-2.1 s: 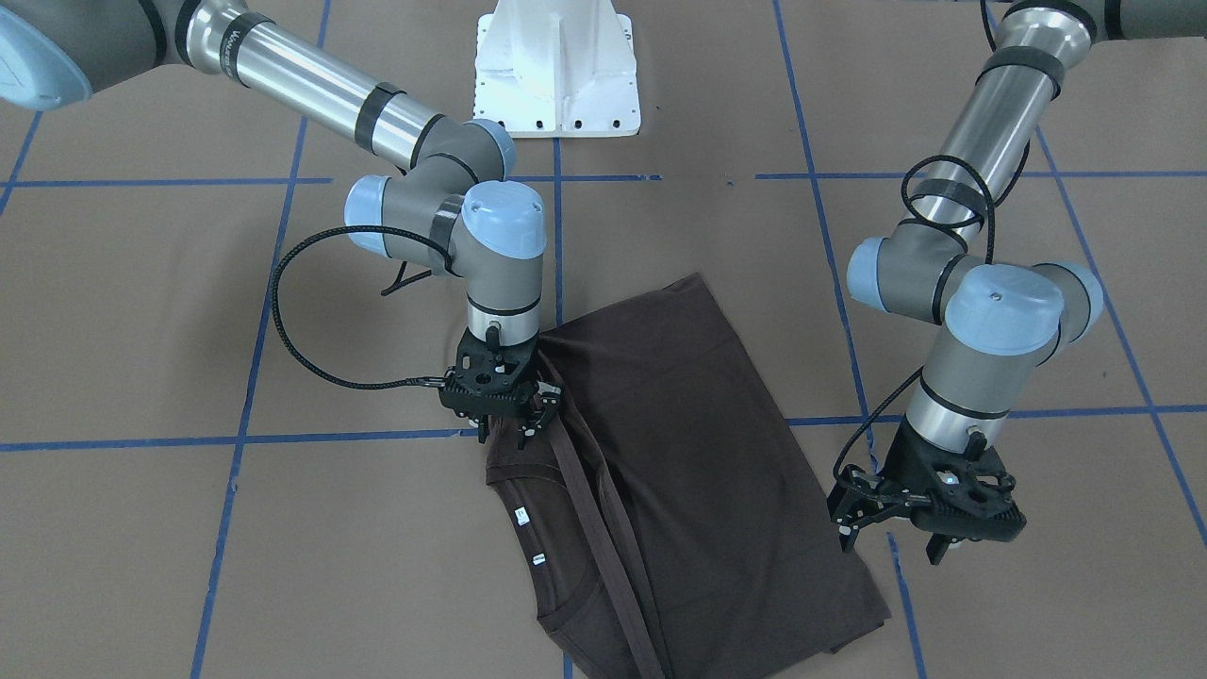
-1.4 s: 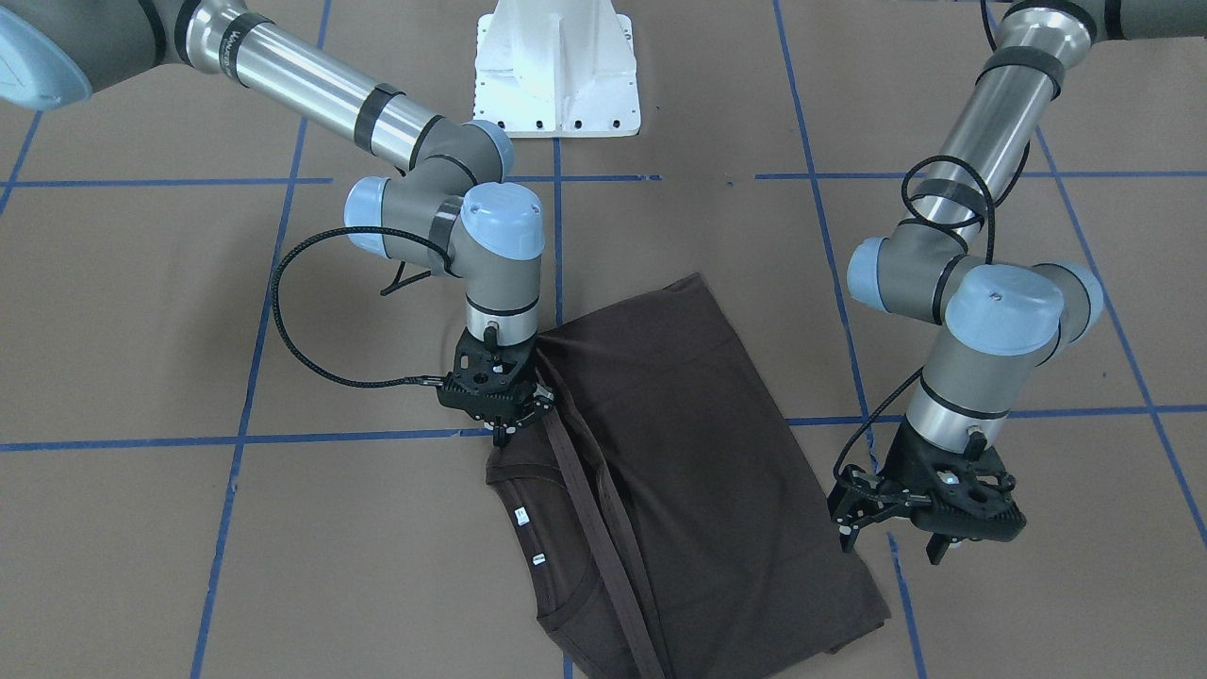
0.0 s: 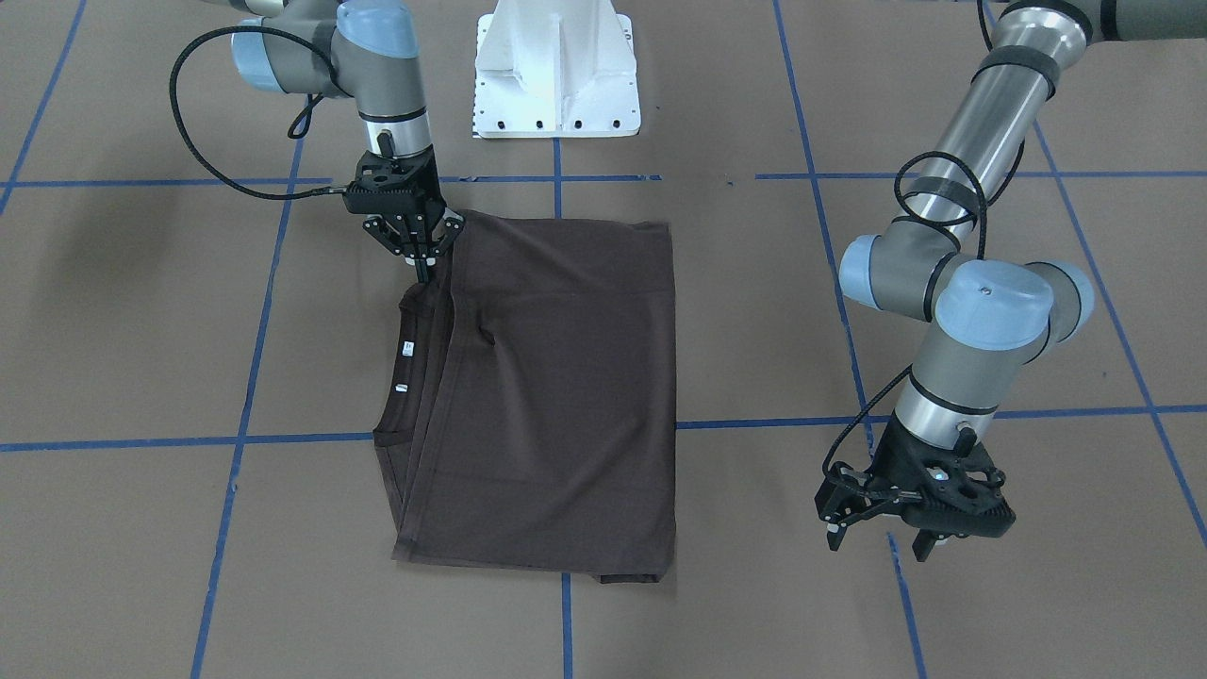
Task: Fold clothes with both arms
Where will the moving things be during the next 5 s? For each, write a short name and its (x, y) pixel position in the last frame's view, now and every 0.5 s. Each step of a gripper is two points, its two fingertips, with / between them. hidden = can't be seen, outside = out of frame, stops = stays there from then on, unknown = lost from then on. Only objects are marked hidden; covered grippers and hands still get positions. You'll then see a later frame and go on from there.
robot's left gripper: (916, 557)/(836, 545) (903, 552)/(824, 540) (852, 514)/(777, 502) (767, 377)/(706, 364) (689, 247)/(662, 245) (663, 222)/(641, 222) (648, 227)/(625, 227) (641, 230)/(626, 230) (627, 225)/(626, 225) (618, 222)/(617, 222) (614, 221)/(613, 221)
robot's right gripper: (428, 282)/(427, 282) (418, 282)/(417, 282) (422, 280)/(412, 281) (449, 225)/(394, 230) (457, 205)/(397, 211) (459, 205)/(400, 211) (459, 206)/(400, 212) (457, 211)/(398, 216) (457, 224)/(405, 224) (468, 221)/(422, 211) (461, 232)/(422, 221)

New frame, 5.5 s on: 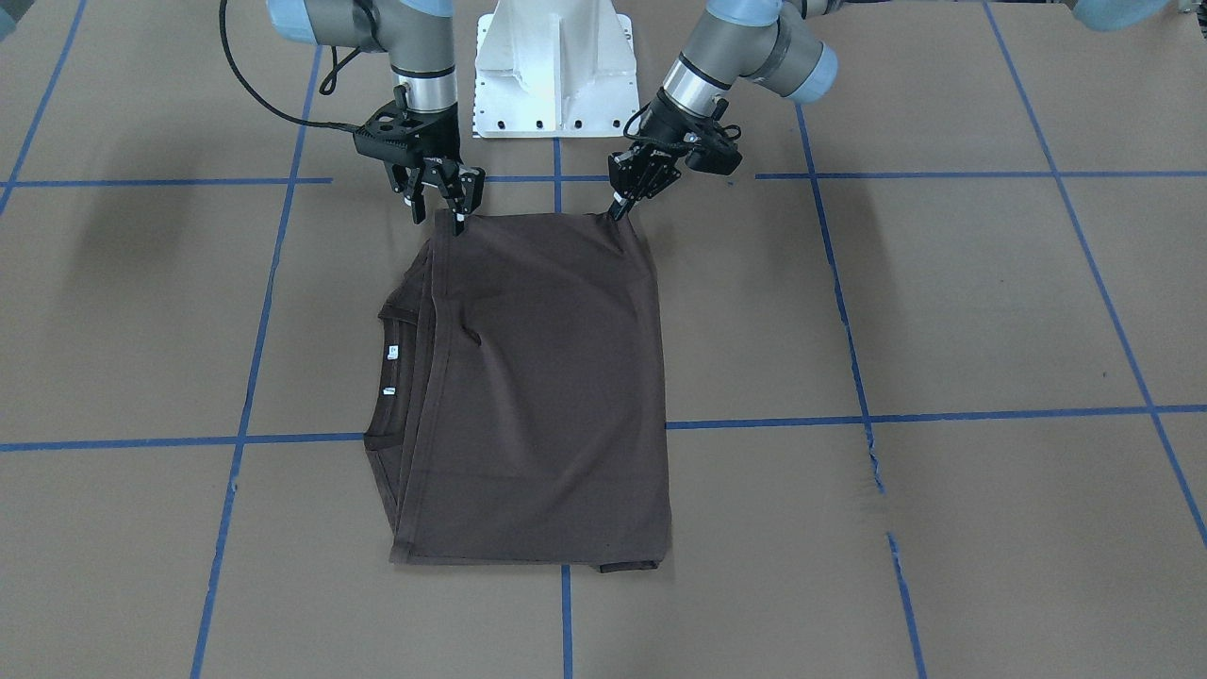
dark brown T-shirt: (532, 392) (532, 392) (532, 392) (532, 392) (533, 375) (536, 324) (539, 272) (539, 290) (539, 324) (539, 349) (539, 351)
robot's left gripper: (615, 221)/(614, 221) (615, 221)/(614, 221) (615, 221)/(614, 221) (615, 221)/(614, 221) (616, 217)/(614, 217) (622, 148)/(622, 147) (628, 97)/(627, 96) (645, 211)/(643, 211) (665, 341)/(664, 341) (663, 394)/(662, 394) (683, 404)/(665, 406)
robot's right gripper: (458, 235)/(422, 224) (460, 238)/(425, 228) (463, 244)/(431, 234) (455, 242)/(448, 239) (458, 237)/(455, 237) (463, 164)/(460, 163) (455, 129)/(452, 128) (455, 227)/(452, 226) (463, 337)/(460, 336) (458, 388)/(455, 387) (464, 399)/(445, 392)

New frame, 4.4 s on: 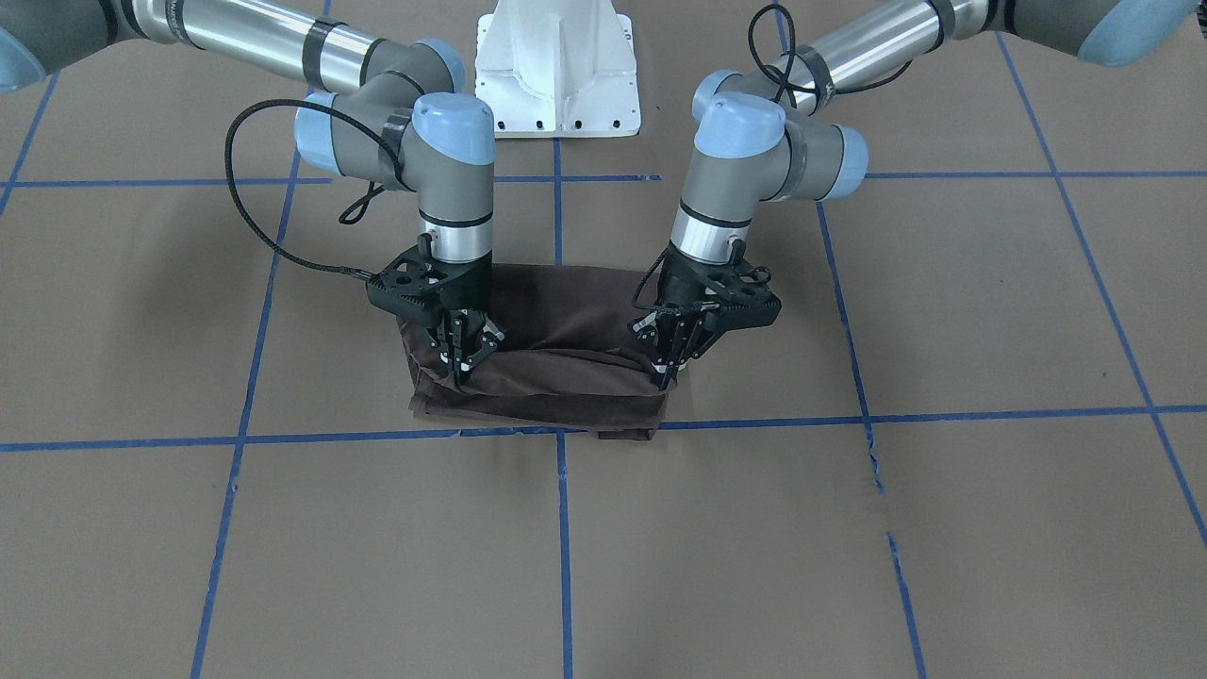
robot's left gripper: (663, 386)/(662, 386) (674, 403)/(666, 404) (727, 403)/(671, 401) (740, 400)/(674, 396) (741, 400)/(675, 394) (742, 399)/(676, 394) (726, 391)/(661, 386) (666, 364)/(629, 363) (651, 370)/(625, 373) (661, 392)/(635, 398) (660, 419)/(632, 428)
robot's right gripper: (461, 381)/(458, 380) (452, 397)/(446, 395) (532, 376)/(478, 365) (564, 353)/(496, 349) (550, 374)/(484, 369) (499, 455)/(426, 445) (469, 504)/(389, 491) (474, 486)/(395, 479) (467, 484)/(388, 477) stops

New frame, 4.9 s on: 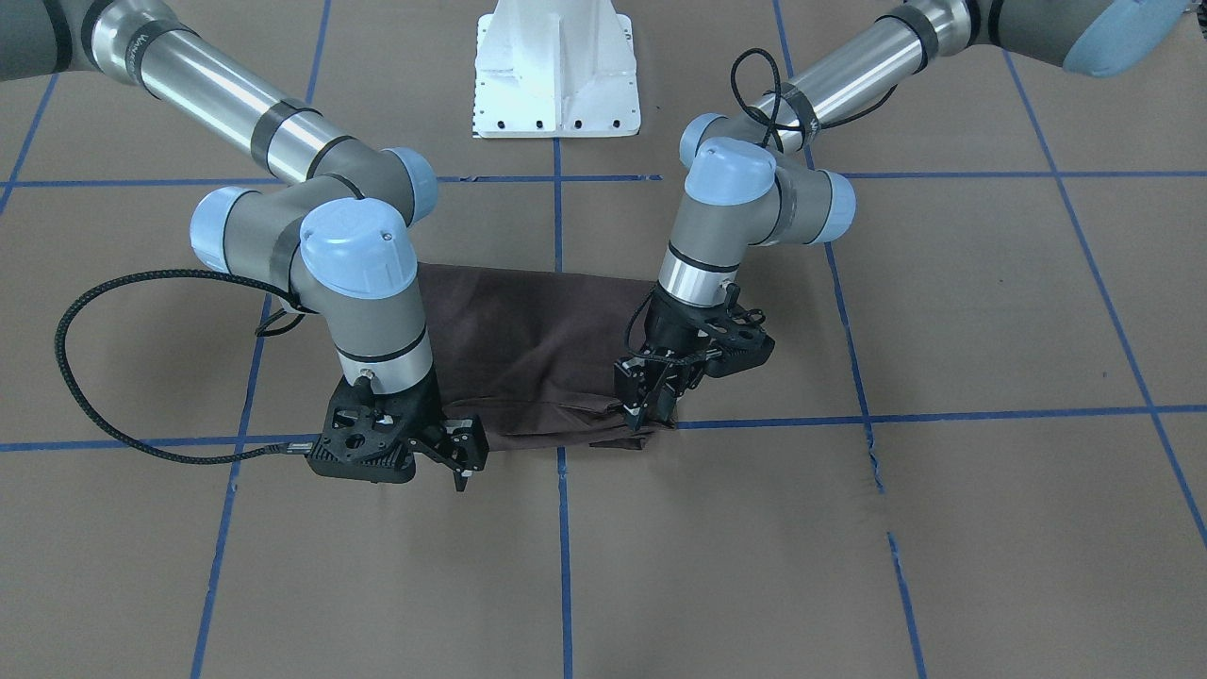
dark brown T-shirt: (537, 353) (537, 353) (537, 353) (550, 363) (577, 385) (591, 396) stops
robot's left gripper: (661, 417)/(632, 426) (659, 415)/(630, 425) (654, 411)/(626, 419) (652, 424)/(651, 425) (701, 464)/(699, 465) (724, 481)/(721, 482) (734, 445)/(674, 448) (724, 436)/(660, 439) (761, 471)/(695, 478) (815, 506)/(745, 514) (860, 459)/(780, 452)
robot's right gripper: (460, 485)/(382, 478) (456, 486)/(378, 478) (452, 486)/(375, 478) (452, 486)/(374, 478) (452, 486)/(374, 478) (453, 486)/(375, 478) (452, 486)/(375, 478) (452, 487)/(374, 479) (451, 487)/(373, 479) (450, 485)/(373, 477) (339, 481)/(255, 482)

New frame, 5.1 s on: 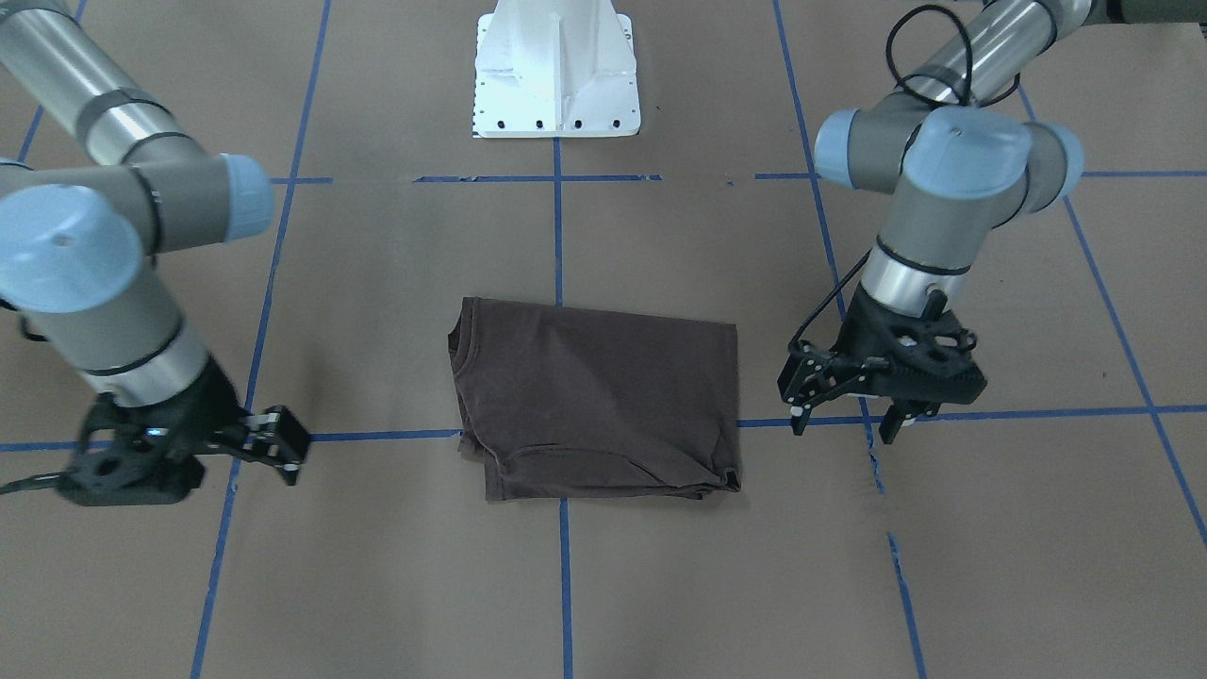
robot's left gripper: (878, 443)/(797, 434) (1089, 342)/(993, 326) outside/(1171, 289) outside outside outside outside stops
robot's right gripper: (296, 477)/(209, 480) outside outside outside outside outside outside outside outside stops

